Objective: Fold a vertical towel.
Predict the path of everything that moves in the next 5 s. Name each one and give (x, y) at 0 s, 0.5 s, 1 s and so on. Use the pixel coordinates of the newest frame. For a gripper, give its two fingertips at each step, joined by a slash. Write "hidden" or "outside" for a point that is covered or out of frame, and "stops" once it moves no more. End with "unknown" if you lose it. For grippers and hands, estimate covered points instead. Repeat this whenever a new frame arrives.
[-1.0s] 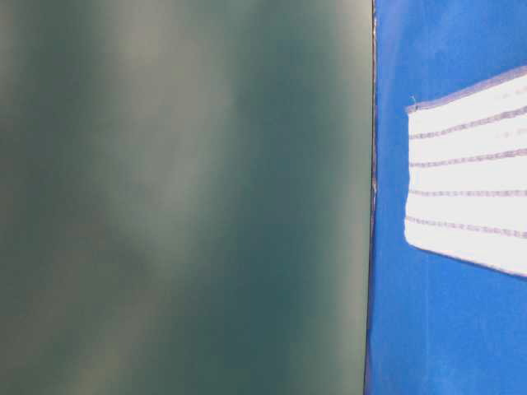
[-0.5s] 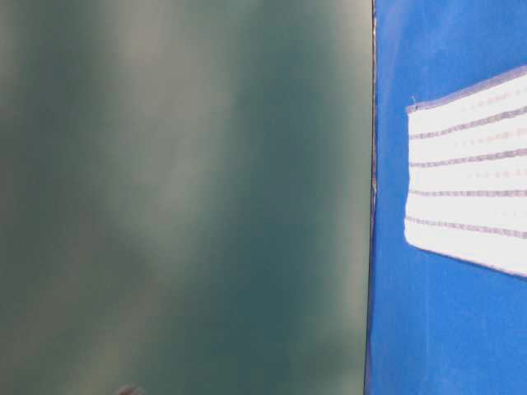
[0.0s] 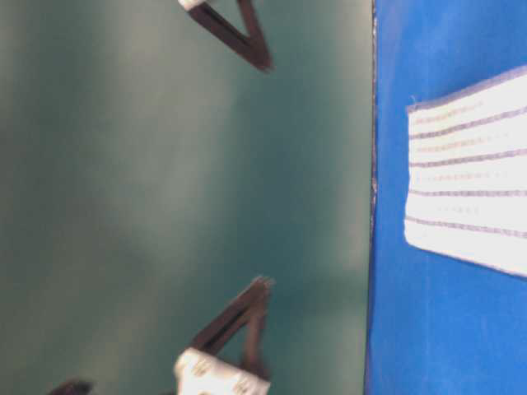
white striped towel: (473, 174) (473, 174) (473, 174) (473, 174) (469, 173) (450, 169) (434, 171) (441, 169) (476, 165) (489, 163) (492, 164)
left gripper: (261, 278)/(272, 282) (363, 237)/(372, 240) (410, 219)/(420, 223) (411, 225)/(419, 229) (399, 227)/(406, 231) (355, 224)/(363, 228) (322, 226)/(330, 230) (341, 232)/(351, 237) (422, 242)/(436, 250) (486, 257)/(502, 264) (507, 260)/(525, 271)
right gripper: (265, 72)/(273, 67) (370, 108)/(377, 102) (410, 119)/(418, 111) (413, 124)/(419, 116) (401, 123)/(407, 117) (354, 119)/(360, 114) (317, 119)/(323, 114) (334, 102)/(342, 96) (417, 83)/(427, 75) (477, 74)/(488, 65) (503, 75)/(516, 63)

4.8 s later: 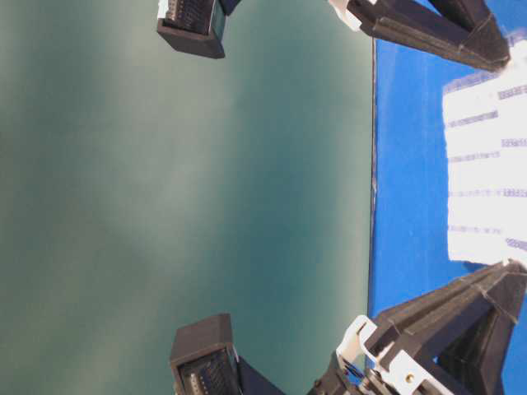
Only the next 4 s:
left gripper: (509, 262)/(525, 267) (491, 259)/(515, 281) (344, 295)/(374, 317) (128, 375)/(146, 383) outside outside outside outside outside
right gripper: (499, 71)/(511, 61) (497, 81)/(515, 64) (343, 75)/(368, 40) (132, 11)/(147, 3) outside outside outside outside outside

